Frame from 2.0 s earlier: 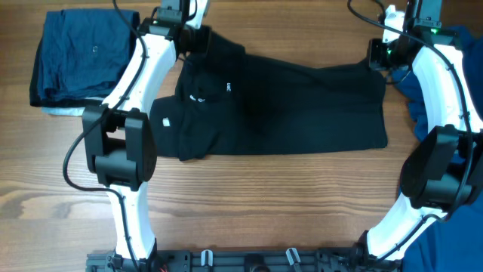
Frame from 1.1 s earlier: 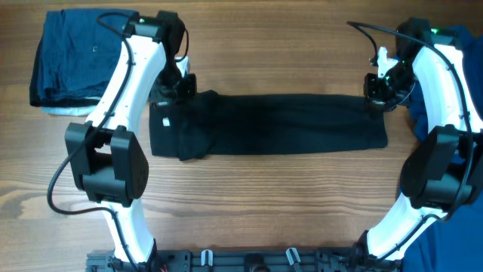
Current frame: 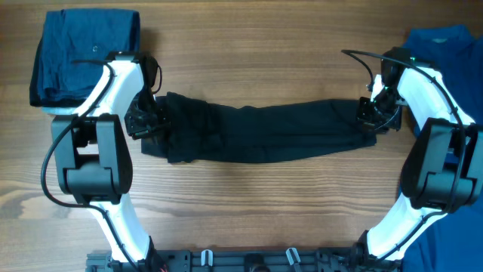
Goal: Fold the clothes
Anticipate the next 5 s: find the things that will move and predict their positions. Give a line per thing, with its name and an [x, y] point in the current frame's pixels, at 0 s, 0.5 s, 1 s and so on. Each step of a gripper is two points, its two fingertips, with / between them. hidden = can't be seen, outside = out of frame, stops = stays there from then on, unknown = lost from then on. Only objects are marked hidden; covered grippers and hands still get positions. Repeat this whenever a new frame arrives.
robot's left gripper: [156, 144]/[156, 144] [163, 113]/[167, 112] [178, 130]/[183, 129] [174, 137]/[178, 136] [170, 84]/[174, 83] [174, 108]/[177, 107] [150, 116]/[151, 116] [148, 117]/[167, 107] [156, 110]/[163, 106] [144, 118]/[144, 118] [155, 90]/[168, 84]
robot's right gripper: [361, 131]/[367, 132] [359, 99]/[366, 101] [346, 131]/[346, 131] [358, 133]/[358, 133] [368, 104]/[372, 105] [346, 115]/[348, 116] [353, 125]/[356, 126] [358, 125]/[362, 126] stops

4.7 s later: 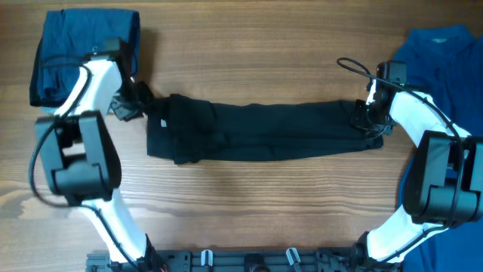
black shirt: [259, 130] [259, 131] [258, 132] [258, 132] [258, 132] [258, 132] [258, 132] [271, 131] [282, 130] [265, 131] [257, 131]
robot's left gripper: [144, 116]/[146, 115] [172, 97]/[186, 92] [171, 113]/[175, 112] [157, 122]/[158, 122] [152, 114]/[169, 109] [161, 105]/[181, 97] [162, 104]/[182, 96] [153, 90]/[177, 81] [143, 99]/[172, 87] stops
robot's right gripper: [358, 125]/[362, 126] [358, 125]/[362, 126] [358, 125]/[363, 126] [358, 125]/[363, 126] [371, 98]/[403, 107] [359, 118]/[386, 123] [364, 123]/[368, 124] [391, 118]/[392, 118] [389, 105]/[390, 105] [324, 103]/[325, 103] [283, 114]/[284, 114]

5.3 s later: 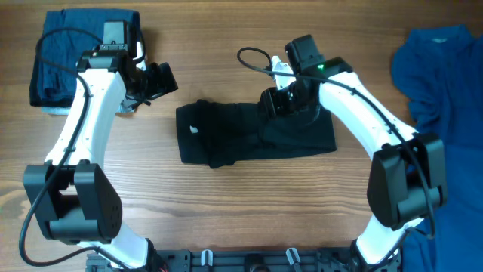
black shirt: [257, 131] [257, 131] [257, 131] [257, 131] [257, 131] [257, 131] [257, 131] [257, 131] [283, 122] [334, 114] [312, 118]
robot's right gripper: [259, 112]/[273, 110] [278, 129]/[278, 129] [274, 130]/[275, 130] [275, 105]/[275, 105] [300, 78]/[326, 75] [342, 111]/[354, 113] [321, 124]/[334, 128] [319, 120]/[327, 123] [356, 107]/[357, 107] [398, 90]/[399, 91] [336, 95]/[337, 95]

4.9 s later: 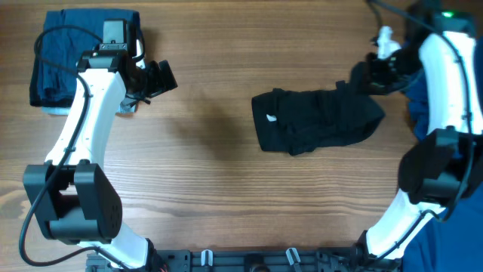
black shirt: [317, 118] [299, 119] stops
robot's left gripper: [139, 96]/[171, 83] [139, 96]/[171, 82] [139, 96]/[171, 82] [197, 63]/[197, 63] [269, 84]/[269, 84] [262, 99]/[262, 99] [263, 73]/[263, 73] [269, 125]/[269, 125] [273, 112]/[274, 112] [272, 133]/[272, 133] [243, 112]/[277, 110]
robot's right gripper: [355, 91]/[356, 91] [296, 96]/[298, 96] [265, 106]/[277, 106] [319, 89]/[319, 89] [328, 85]/[329, 86] [321, 100]/[321, 100] [330, 106]/[330, 106] [316, 132]/[316, 132] [328, 94]/[328, 94] [322, 97]/[322, 97] [372, 69]/[405, 81]

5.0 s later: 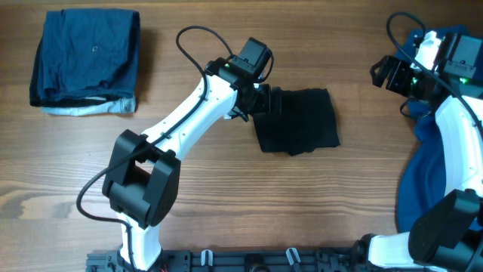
black shirt: [296, 121] [296, 121] [296, 121] [296, 121] [295, 121] [295, 121] [285, 109] [274, 97] [242, 80] [176, 55] [111, 30]
robot's left gripper: [242, 111]/[277, 109] [246, 111]/[281, 107] [248, 125]/[282, 123] [251, 129]/[282, 126] [262, 130]/[278, 128] [261, 131]/[278, 128] [269, 129]/[270, 129] [262, 94]/[263, 94] [241, 51]/[241, 51] outside outside

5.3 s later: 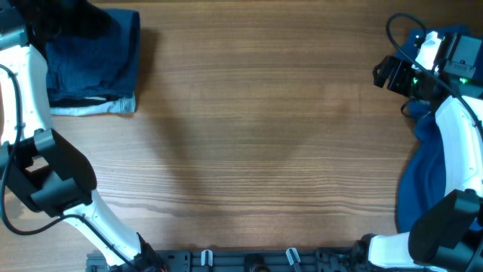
black shirt: [72, 15] [78, 22] [79, 38] [77, 48] stops
robot's left gripper: outside [55, 23]/[55, 22] [66, 60]/[67, 59] [71, 90]/[83, 56] [55, 37]/[55, 37] [57, 57]/[57, 57] [116, 37]/[116, 37] [100, 7]/[100, 7] [88, 37]/[88, 37] outside outside

